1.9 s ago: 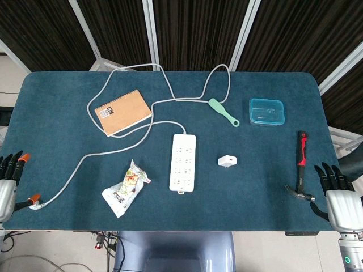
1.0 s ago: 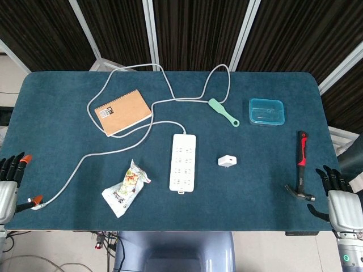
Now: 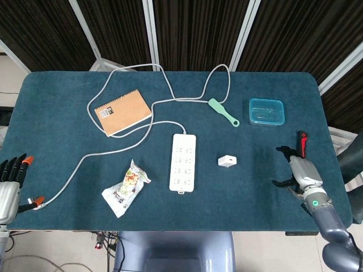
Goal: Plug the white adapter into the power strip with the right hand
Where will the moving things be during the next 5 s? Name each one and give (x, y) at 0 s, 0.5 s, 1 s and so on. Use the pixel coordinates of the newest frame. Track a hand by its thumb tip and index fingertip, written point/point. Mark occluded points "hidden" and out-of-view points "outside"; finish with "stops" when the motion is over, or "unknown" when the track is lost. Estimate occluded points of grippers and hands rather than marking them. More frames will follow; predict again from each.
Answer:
white adapter: (227, 161) (227, 161) (227, 161) (227, 161) (227, 161) (227, 161) (226, 161) (223, 158) (218, 157) (211, 152) (205, 153)
left robot hand: (43, 198)/(32, 157) (42, 195)/(30, 155) (41, 194)/(29, 154) (40, 193)/(26, 153) (40, 193)/(26, 153) (40, 193)/(26, 153) (41, 194)/(28, 154) (40, 194)/(27, 154) (32, 190)/(15, 151) stops
right robot hand: (273, 181)/(277, 148) (251, 174)/(253, 145) (239, 172)/(239, 147) (230, 169)/(231, 153) (227, 167)/(228, 154) (226, 166)/(228, 154) (224, 166)/(227, 154) (222, 163)/(224, 151) (217, 163)/(217, 151) (209, 158)/(210, 147) (203, 158)/(204, 147)

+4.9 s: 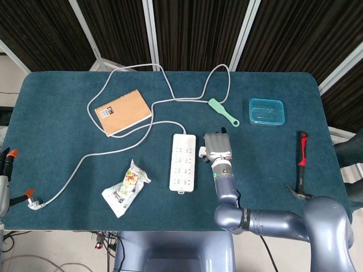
white adapter: (206, 152) (200, 155) (195, 157) (194, 157) (194, 157) (194, 158) (194, 159) (192, 158) stops
right robot hand: (204, 157)/(205, 146) (197, 161)/(198, 150) (191, 163)/(193, 152) (190, 162)/(191, 152) (190, 163)/(191, 152) stops

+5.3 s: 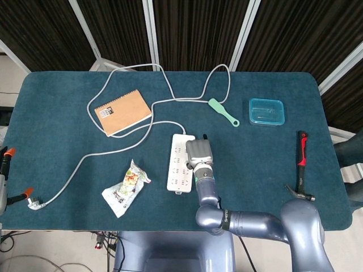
right robot hand: (187, 164)/(188, 153) (188, 167)/(188, 155) (190, 166)/(189, 153) (201, 162)/(199, 149) (212, 150)/(211, 141) (209, 149)/(210, 145) (207, 150)/(208, 146) (201, 156)/(202, 152) (194, 162)/(194, 157) (186, 161)/(187, 157) (186, 162)/(186, 158)
human hand: outside outside outside outside outside outside outside outside outside (362, 121)/(360, 118) (358, 122)/(353, 116)

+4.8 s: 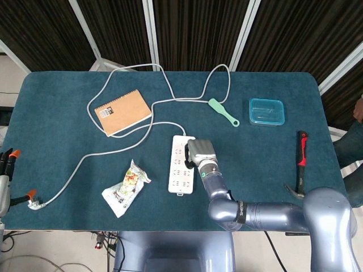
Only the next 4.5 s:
right robot hand: (186, 162)/(187, 158) (185, 163)/(185, 159) (183, 164)/(184, 160) (181, 163)/(182, 159) (181, 163)/(182, 159) (181, 163)/(183, 159) (183, 162)/(184, 158) (187, 154)/(188, 150) (219, 144)/(221, 113) (275, 167)/(278, 130)
human hand: (360, 122)/(355, 117) (354, 121)/(349, 115) (353, 122)/(348, 116) (355, 125)/(350, 119) (356, 127)/(351, 121) stops

